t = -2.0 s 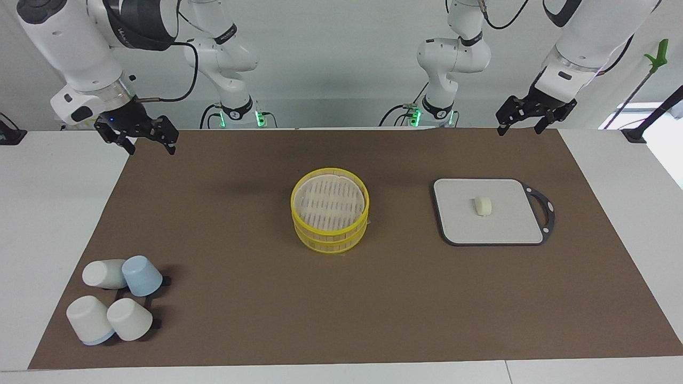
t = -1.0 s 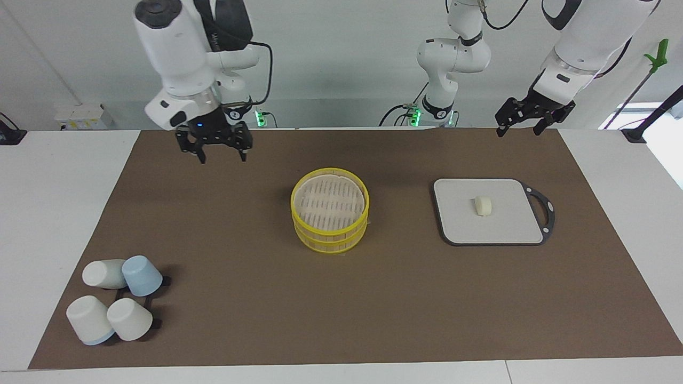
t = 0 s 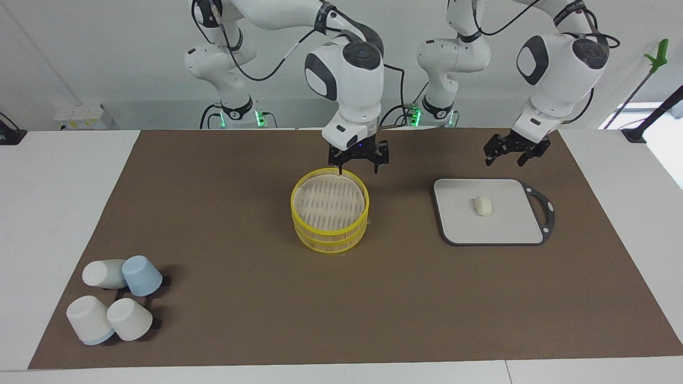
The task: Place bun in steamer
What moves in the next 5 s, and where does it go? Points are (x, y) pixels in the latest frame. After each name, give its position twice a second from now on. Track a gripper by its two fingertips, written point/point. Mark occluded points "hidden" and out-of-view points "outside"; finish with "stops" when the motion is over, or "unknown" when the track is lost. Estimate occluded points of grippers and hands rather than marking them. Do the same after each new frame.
yellow-rimmed bamboo steamer lid: (330, 204) (330, 204) (330, 204) (329, 204) (319, 206) (276, 217) (249, 222) (245, 221) (246, 220) (242, 220) (225, 226)
small white bun: (482, 206) (482, 206) (482, 206) (482, 206) (482, 206) (484, 207) (485, 207) (479, 202) (414, 198) (366, 195) (338, 200)
robot's left gripper: (486, 170)/(515, 170) (478, 191)/(506, 191) (474, 201)/(501, 201) (472, 202)/(500, 203) (471, 205)/(499, 206) (473, 208)/(494, 208) (480, 208)/(485, 209) (461, 201)/(467, 201) (391, 203)/(396, 202) (347, 196)/(352, 195) (327, 204)/(333, 203)
robot's right gripper: (350, 176)/(381, 175) (350, 185)/(381, 185) (350, 193)/(379, 194) (357, 198)/(368, 199) (361, 197)/(363, 197) (306, 214)/(309, 214) (288, 213)/(291, 213) (290, 211)/(294, 211) (292, 210)/(295, 210) (279, 214)/(283, 214) (266, 218)/(270, 218)

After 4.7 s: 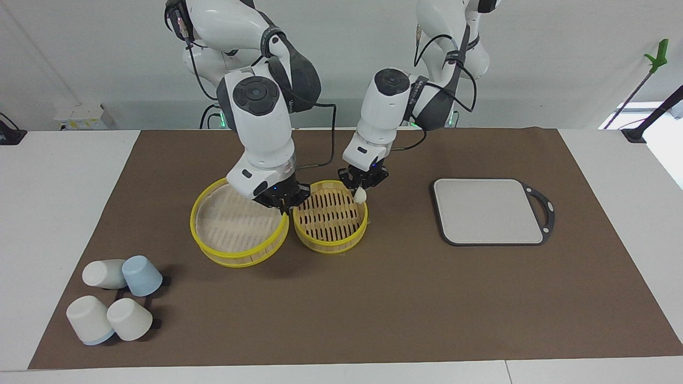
yellow-rimmed bamboo steamer lid: (240, 221) (221, 227) (222, 227) (226, 226) (242, 220) (306, 196) (330, 194) (329, 199) stops
small white bun: (360, 194) (332, 202) (333, 202) (332, 202) (332, 202) hidden hidden hidden hidden hidden hidden
robot's left gripper: (337, 197)/(342, 197) (326, 204)/(331, 204) (316, 204)/(340, 202) (320, 203)/(348, 200) (359, 192)/(387, 186) (422, 174)/(451, 170) (485, 150)/(515, 149) (512, 141)/(544, 139) (517, 140)/(549, 137) (514, 140)/(547, 137) (513, 144)/(547, 142)
robot's right gripper: (274, 216)/(277, 215) (265, 218)/(268, 218) (267, 217)/(270, 217) (264, 218)/(267, 218) (285, 214)/(289, 214) (354, 189)/(357, 189) (372, 193)/(375, 193) (365, 198)/(368, 198) stops

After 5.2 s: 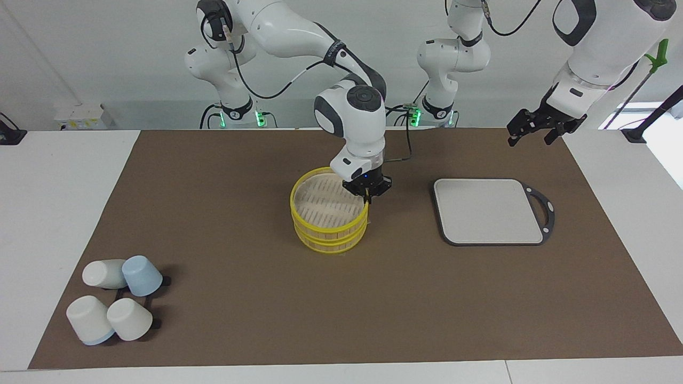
robot's right gripper: (366, 203)/(369, 203) (366, 203)/(369, 203) (366, 203)/(368, 203) (366, 203)/(369, 203) (362, 203)/(371, 203) (342, 198)/(373, 197) (294, 187)/(327, 186) (223, 170)/(260, 168) (170, 157)/(208, 152) (159, 159)/(197, 155) (152, 160)/(190, 156)

